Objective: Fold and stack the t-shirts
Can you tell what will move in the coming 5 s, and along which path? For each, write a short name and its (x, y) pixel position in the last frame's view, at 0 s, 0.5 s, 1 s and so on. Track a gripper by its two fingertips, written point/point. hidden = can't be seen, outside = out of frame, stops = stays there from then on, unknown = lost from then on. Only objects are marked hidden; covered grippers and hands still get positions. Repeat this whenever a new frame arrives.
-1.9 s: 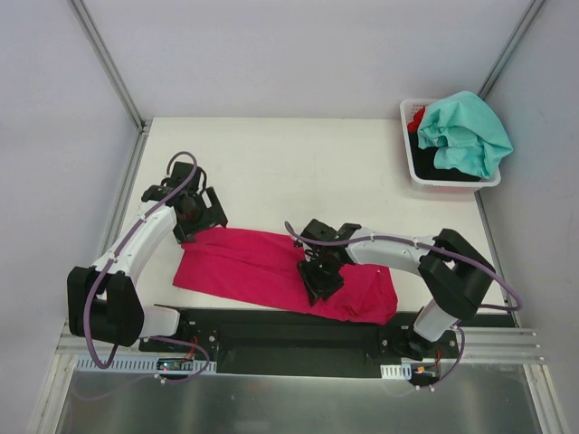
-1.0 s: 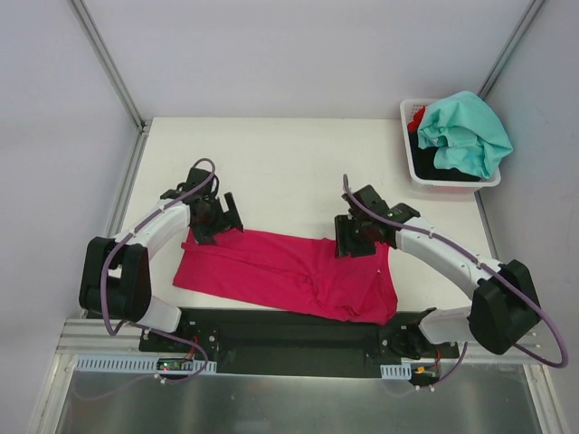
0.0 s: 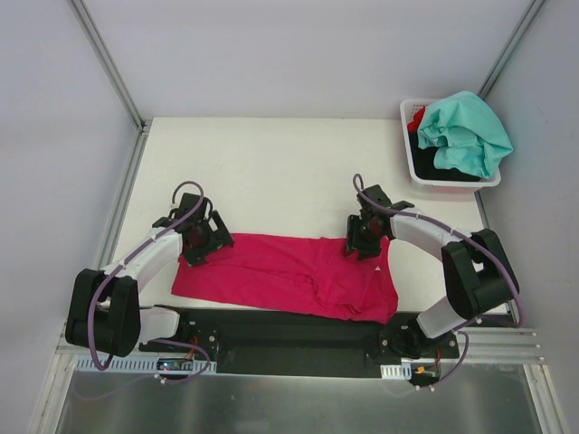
magenta t-shirt: (289, 276) (300, 269) stops
robot's left gripper: (206, 260)/(231, 245) (200, 261)/(226, 246) (197, 247)/(224, 231) (215, 235)/(240, 221) (201, 233)/(225, 216) (196, 237)/(220, 220) (190, 238)/(214, 222) (189, 231)/(214, 216) (196, 217)/(220, 200) (205, 236)/(228, 219) (202, 236)/(226, 220)
robot's right gripper: (345, 255)/(358, 257) (367, 245)/(379, 248) (362, 214)/(375, 218) (353, 226)/(364, 228) (358, 222)/(369, 225) (357, 229)/(368, 233) (360, 230)/(370, 233) (363, 224)/(374, 227) (365, 212)/(377, 215) (366, 217)/(378, 220) (376, 229)/(389, 232)

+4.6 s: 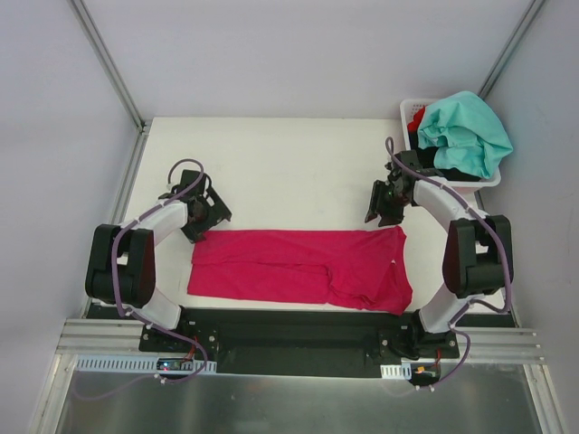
magenta t-shirt: (302, 269) (302, 269) (302, 269) (302, 269) (301, 269) (301, 268) (301, 265) (303, 258) stops
robot's left gripper: (205, 236)/(228, 219) (202, 236)/(225, 219) (200, 236)/(223, 220) (198, 225)/(225, 211) (218, 248)/(249, 242) (202, 262)/(232, 254) (201, 271)/(231, 260) (204, 275)/(234, 265) (215, 280)/(246, 271) (220, 290)/(252, 281) (202, 302)/(234, 292)
robot's right gripper: (367, 221)/(379, 224) (381, 233)/(394, 236) (388, 237)/(401, 239) (368, 205)/(384, 207) (355, 259)/(372, 260) (359, 272)/(375, 272) (356, 266)/(371, 265) (355, 238)/(370, 237) (347, 229)/(362, 228) (351, 223)/(364, 223) (353, 218)/(367, 219)

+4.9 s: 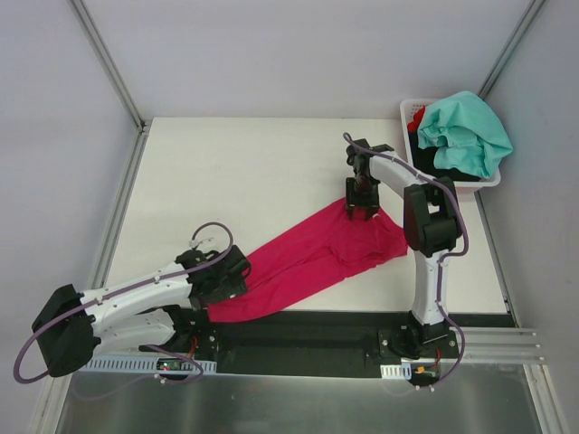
magenta t-shirt: (306, 259) (306, 258) (306, 258) (306, 258) (301, 252) (290, 236) (278, 223) (265, 219) stops
robot's left gripper: (205, 302)/(237, 292) (223, 256)/(257, 250) (297, 222)/(326, 228) (357, 220)/(375, 225) (349, 229)/(366, 228) (332, 206)/(351, 201) (292, 169)/(310, 158) (269, 150)/(288, 139) (250, 140)/(273, 131) (268, 156)/(286, 145) (273, 159)/(289, 149)
robot's right gripper: (353, 218)/(367, 219) (356, 192)/(372, 192) (383, 232)/(402, 234) (382, 251)/(401, 251) (382, 258)/(400, 257) (380, 262)/(400, 260) (378, 273)/(397, 272) (324, 255)/(343, 251) (263, 262)/(279, 255) (238, 301)/(252, 291) (235, 317)/(245, 307)

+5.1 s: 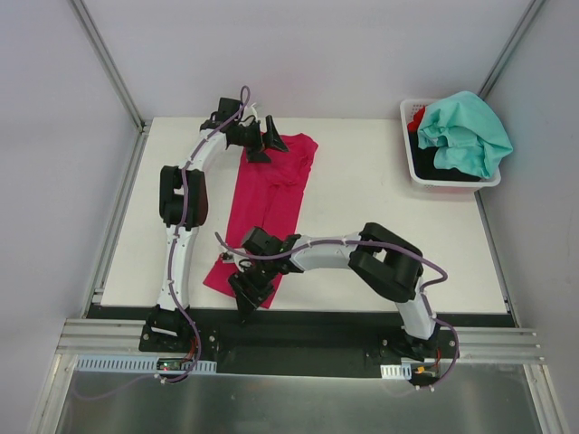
magenta t-shirt: (265, 219) (265, 219) (266, 219) (267, 219) (268, 227) (270, 231) stops
robot's left gripper: (273, 160)/(289, 149) (273, 160)/(289, 149) (271, 161)/(288, 150) (271, 161)/(287, 150) (269, 161)/(286, 150) (268, 159)/(286, 149) (264, 155)/(283, 145) (238, 158)/(262, 150) (228, 159)/(253, 151) (229, 154)/(252, 143) (243, 155)/(261, 141)
robot's right gripper: (240, 320)/(250, 311) (231, 302)/(239, 291) (226, 294)/(234, 285) (244, 300)/(255, 290) (249, 316)/(261, 305) (261, 333)/(275, 322) (262, 314)/(277, 301) (292, 223)/(312, 215) (300, 216)/(319, 211) (307, 178)/(325, 178) (296, 167)/(307, 172)

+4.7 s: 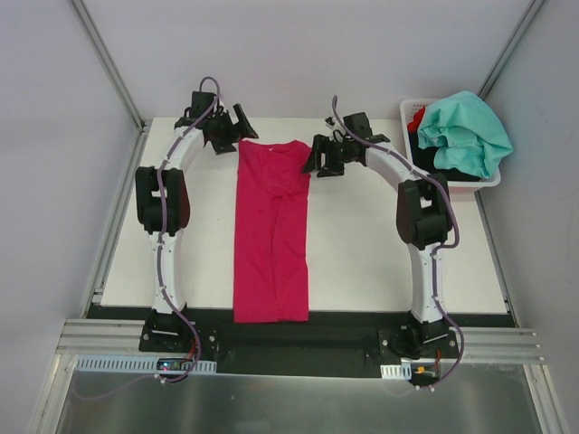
robot's left gripper: (237, 148)/(258, 136) (243, 158)/(261, 144) (244, 157)/(258, 140) (241, 150)/(255, 133) (235, 169)/(250, 151) (226, 226)/(244, 207) (222, 252)/(240, 234) (227, 274)/(247, 257) (222, 295)/(245, 276) (225, 301)/(244, 282) (229, 305)/(242, 291)
robot's right gripper: (303, 172)/(317, 175) (295, 161)/(305, 167) (296, 163)/(303, 172) (295, 157)/(303, 165) (295, 171)/(304, 180) (294, 231)/(307, 237) (304, 260)/(317, 266) (301, 277)/(315, 280) (297, 283)/(312, 286) (292, 283)/(308, 286) (288, 284)/(304, 288)

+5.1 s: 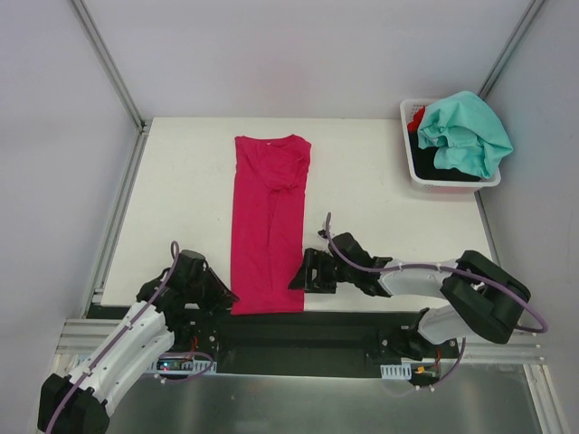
magenta t-shirt: (270, 225) (269, 226) (268, 226) (268, 226) (268, 226) (268, 226) (270, 230) (271, 225) (272, 218) (273, 213) (273, 208)
robot's left gripper: (231, 304)/(236, 300) (232, 305)/(233, 304) (230, 304)/(230, 303) (229, 304)/(230, 303) (229, 303)/(229, 303) (230, 302)/(230, 301) (233, 306)/(234, 306) (233, 291)/(233, 291) (233, 280)/(233, 280) (238, 268)/(239, 267) (239, 243)/(240, 243)
robot's right gripper: (288, 287)/(304, 290) (291, 286)/(308, 288) (288, 302)/(306, 303) (284, 305)/(301, 306) (292, 307)/(294, 307) (298, 304)/(298, 304) (300, 313)/(300, 313) (302, 299)/(302, 299) (309, 282)/(309, 282) (309, 270)/(309, 270) (308, 246)/(308, 246)

